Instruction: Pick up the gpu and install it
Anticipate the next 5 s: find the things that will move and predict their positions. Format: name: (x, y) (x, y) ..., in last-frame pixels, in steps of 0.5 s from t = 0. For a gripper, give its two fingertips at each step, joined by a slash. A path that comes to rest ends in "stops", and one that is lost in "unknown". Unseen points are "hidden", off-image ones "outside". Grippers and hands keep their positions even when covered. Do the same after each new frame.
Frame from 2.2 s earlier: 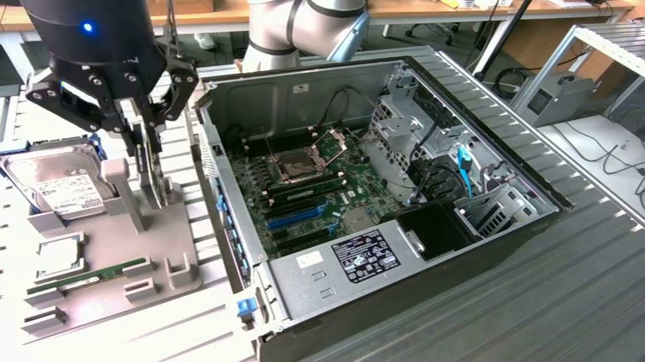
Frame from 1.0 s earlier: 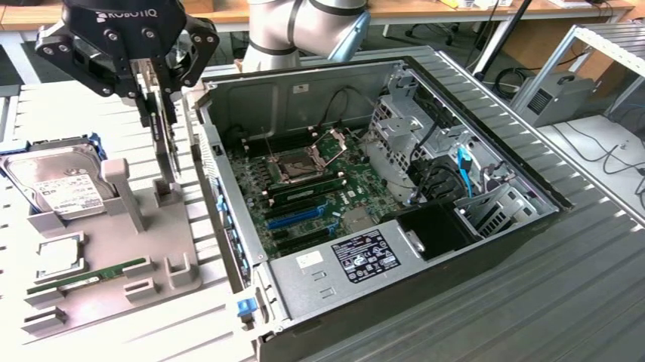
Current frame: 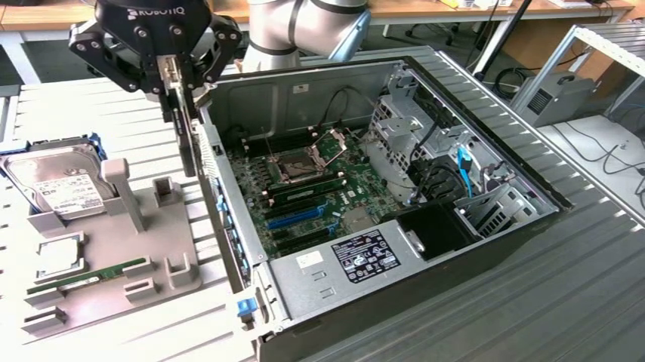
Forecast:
graphics card with black fan: (185, 125) (196, 122) (206, 119) (216, 116) (227, 113) (235, 110) (242, 108) (248, 106) (253, 104) (256, 102) (260, 101)
gripper: (188, 110)/(171, 113) (197, 108)/(180, 110) (208, 105)/(192, 107) (218, 102)/(202, 104) (229, 99)/(213, 101) (239, 97)/(224, 99) (245, 95)/(230, 97) (250, 93)/(235, 95) (255, 91)/(241, 93) (259, 90)/(245, 92) (262, 88)/(248, 90)

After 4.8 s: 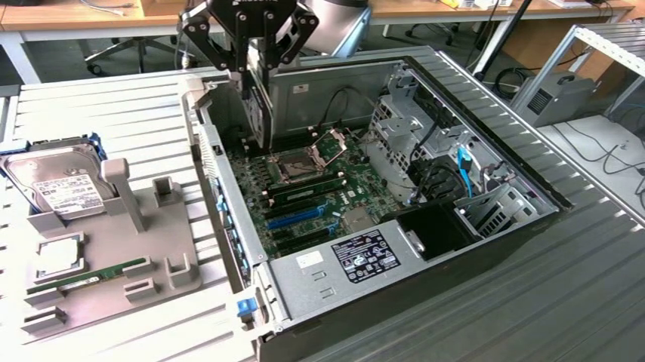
graphics card with black fan: (258, 102) (262, 100) (266, 98) (272, 96) (279, 94) (286, 92) (291, 89) (297, 88) (304, 87) (314, 84) (325, 82)
gripper: (261, 89)/(247, 91) (264, 87)/(250, 89) (268, 85)/(254, 87) (274, 83)/(260, 85) (281, 81)/(268, 83) (289, 79)/(276, 81) (294, 77)/(281, 79) (299, 75)/(286, 77) (304, 74)/(292, 75) (311, 72)/(298, 73) (322, 69)/(310, 70)

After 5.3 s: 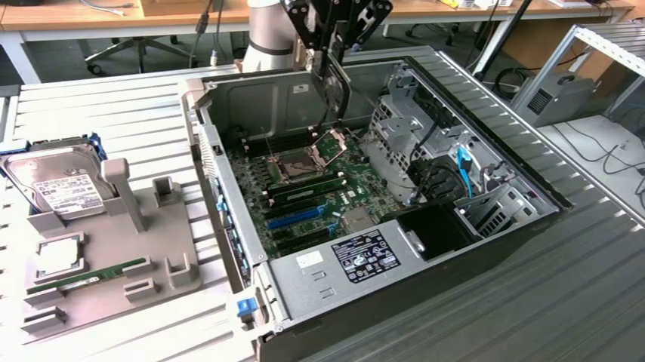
graphics card with black fan: (331, 80) (339, 78) (347, 77) (357, 74) (369, 71) (378, 70) (385, 70) (391, 75) (395, 79) stops
gripper: (332, 67)/(320, 68) (341, 65)/(330, 66) (351, 63)/(340, 64) (360, 61)/(349, 62) (374, 58)/(363, 59) (387, 57)/(376, 58) (390, 57)/(380, 58) (397, 63)/(387, 64) (403, 69)/(393, 70) stops

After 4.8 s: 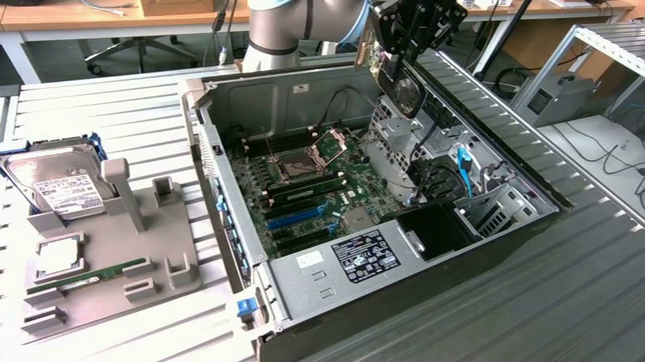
graphics card with black fan: (397, 81) (397, 81) (397, 81) (396, 80) (394, 79) (392, 78) (390, 77) (388, 76) stops

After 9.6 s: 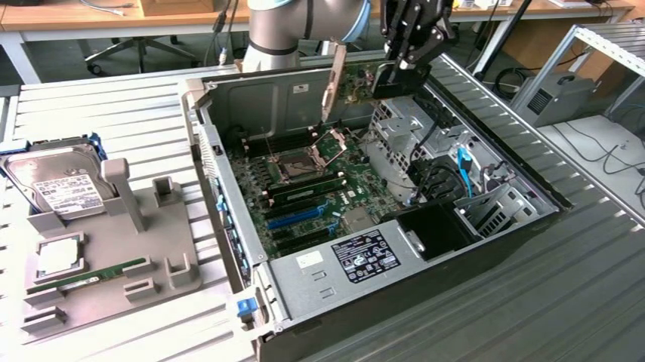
graphics card with black fan: (381, 80) (381, 81) (380, 82) (377, 82) (376, 82) (375, 81) (374, 81) (369, 82) (364, 82) (360, 83) (355, 83)
gripper: (389, 69)/(395, 76) (389, 69)/(396, 76) (388, 69)/(396, 76) (386, 70)/(393, 77) (385, 70)/(392, 77) (385, 70)/(392, 77) (384, 70)/(391, 77) (382, 70)/(388, 78) (376, 71)/(382, 79) (372, 72)/(377, 79) (365, 73)/(371, 80)

